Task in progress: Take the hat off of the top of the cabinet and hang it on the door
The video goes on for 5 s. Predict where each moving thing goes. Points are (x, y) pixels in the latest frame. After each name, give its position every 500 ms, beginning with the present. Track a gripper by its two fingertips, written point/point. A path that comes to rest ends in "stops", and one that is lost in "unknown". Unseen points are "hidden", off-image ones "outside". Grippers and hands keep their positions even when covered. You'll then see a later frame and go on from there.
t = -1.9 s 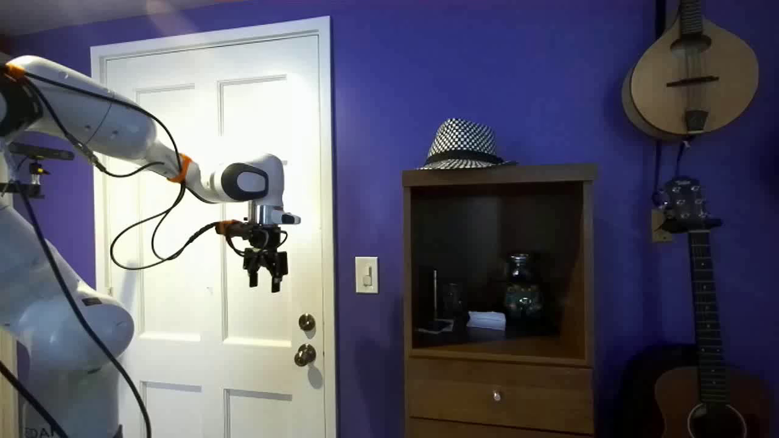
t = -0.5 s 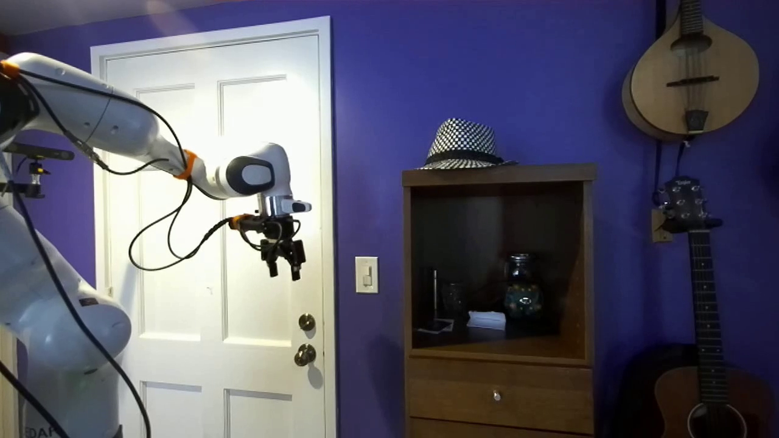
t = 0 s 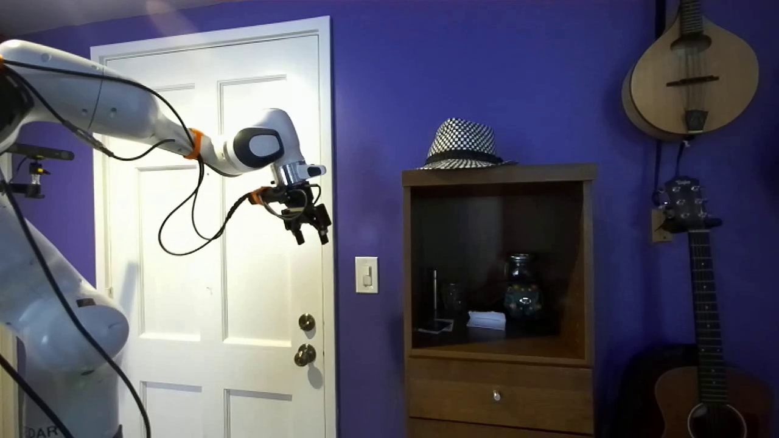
black and white checkered hat: (464, 146) (464, 146) (464, 146) (464, 146) (464, 146) (464, 146) (464, 146) (464, 146) (449, 148) (433, 149) (394, 146)
gripper: (326, 243)/(304, 244) (332, 235)/(310, 237) (369, 170)/(343, 181) (390, 144)/(363, 157) (407, 137)/(380, 152) (438, 113)/(411, 133) (444, 122)/(415, 140) (456, 126)/(428, 142) (438, 136)/(426, 142) (424, 138)/(423, 138) (395, 127)/(394, 128)

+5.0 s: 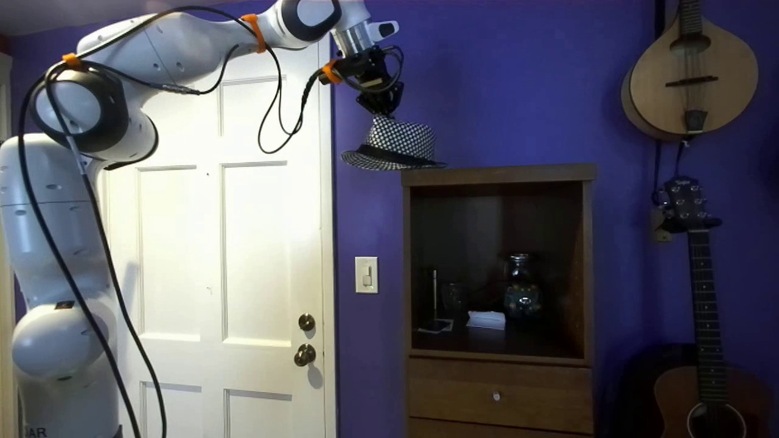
black and white checkered hat: (394, 146) (389, 148) (371, 157) (334, 173) (302, 203) (296, 225) (295, 230) (273, 255) (258, 279) stops
gripper: (395, 127)/(394, 128) (388, 130)/(386, 130) (382, 136)/(381, 136) (338, 155)/(337, 155) (317, 180)/(316, 179) (315, 210)/(315, 210) (314, 209)/(313, 208) (296, 234)/(296, 234) (282, 258)/(283, 258) stops

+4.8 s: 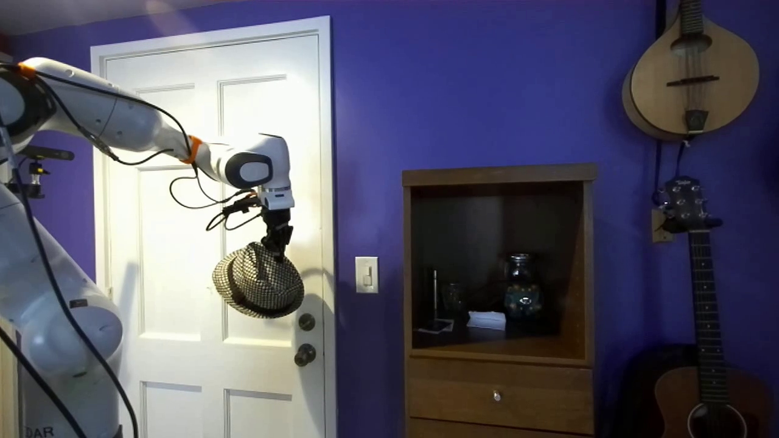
black and white checkered hat: (258, 281) (249, 284) (238, 288) (220, 297) (213, 303) (212, 304) (211, 305) (208, 310) stops
gripper: (281, 262)/(281, 262) (281, 262)/(281, 262) (262, 269)/(263, 269) (243, 283)/(243, 282) (235, 289)/(236, 288) (235, 289)/(236, 288) (233, 291)/(234, 291) (224, 300)/(225, 299) (225, 300)/(226, 299) (227, 296)/(227, 296) (224, 307)/(225, 306)

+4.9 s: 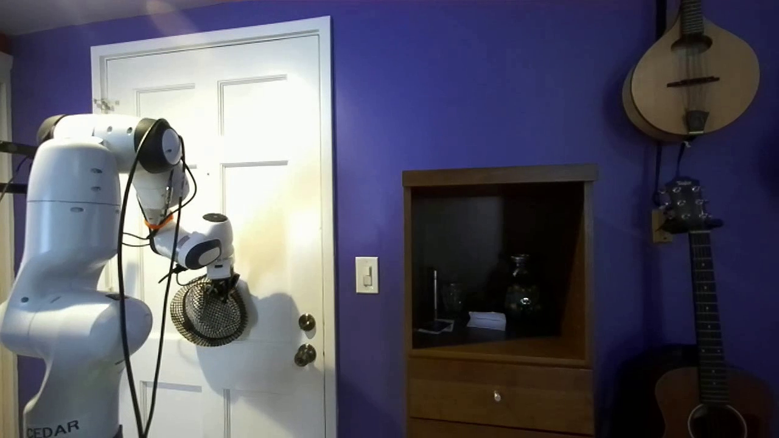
black and white checkered hat: (208, 311) (212, 318) (215, 323) (217, 327) (219, 331) (219, 332) (218, 331) (215, 329) (206, 332) (201, 327) (206, 312)
gripper: (224, 302)/(225, 301) (226, 314)/(227, 314) (224, 318)/(225, 317) (224, 322)/(225, 321) (225, 330)/(225, 329) (225, 330)/(226, 329) (228, 326)/(229, 326) (228, 320)/(229, 319) (222, 318)/(223, 317) (217, 311)/(218, 310) (222, 296)/(223, 296)

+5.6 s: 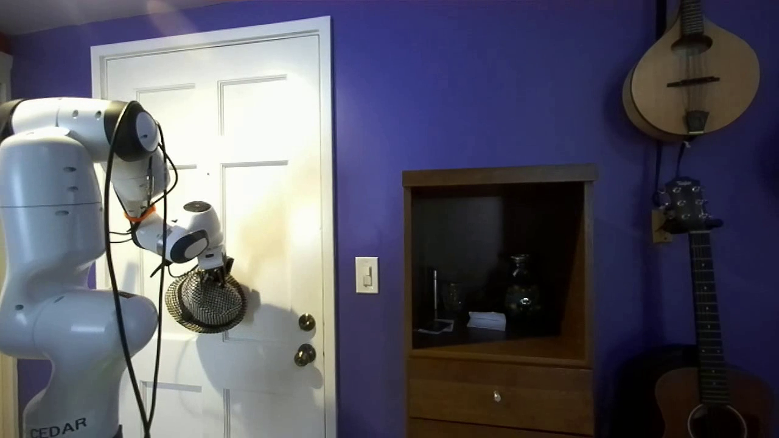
black and white checkered hat: (206, 301) (205, 300) (209, 299) (212, 302) (214, 308) (215, 315) (217, 316) (218, 316) (219, 315) (223, 312) (226, 309)
gripper: (222, 286)/(223, 286) (221, 290)/(222, 289) (221, 291)/(222, 290) (224, 297)/(225, 296) (224, 305)/(225, 305) (224, 312)/(225, 311) (224, 313)/(225, 312) (217, 319)/(227, 311) (212, 326)/(229, 310) (218, 320)/(234, 303) (220, 315)/(235, 298)

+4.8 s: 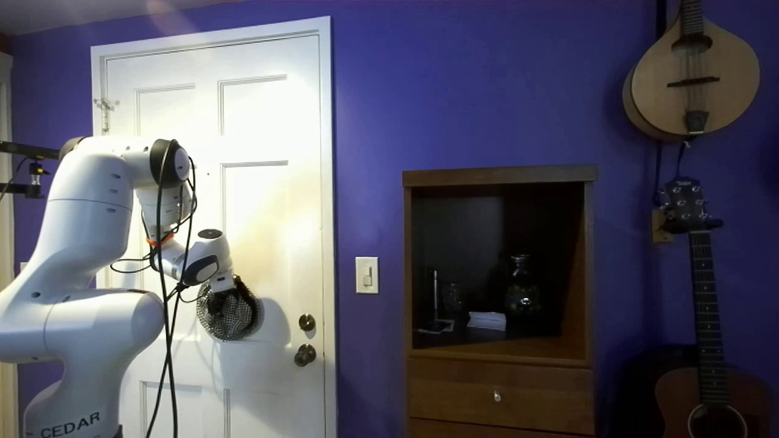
black and white checkered hat: (226, 309) (226, 308) (224, 311) (220, 315) (216, 317) (212, 317) stops
gripper: (220, 315)/(235, 298) (218, 313)/(233, 296) (215, 317)/(231, 302) (212, 323)/(228, 309) (209, 329)/(225, 317) (210, 328)/(225, 316) (211, 319)/(224, 310) (217, 303)/(225, 296) (219, 281)/(223, 276) (230, 268)/(230, 264) (237, 266)/(234, 263)

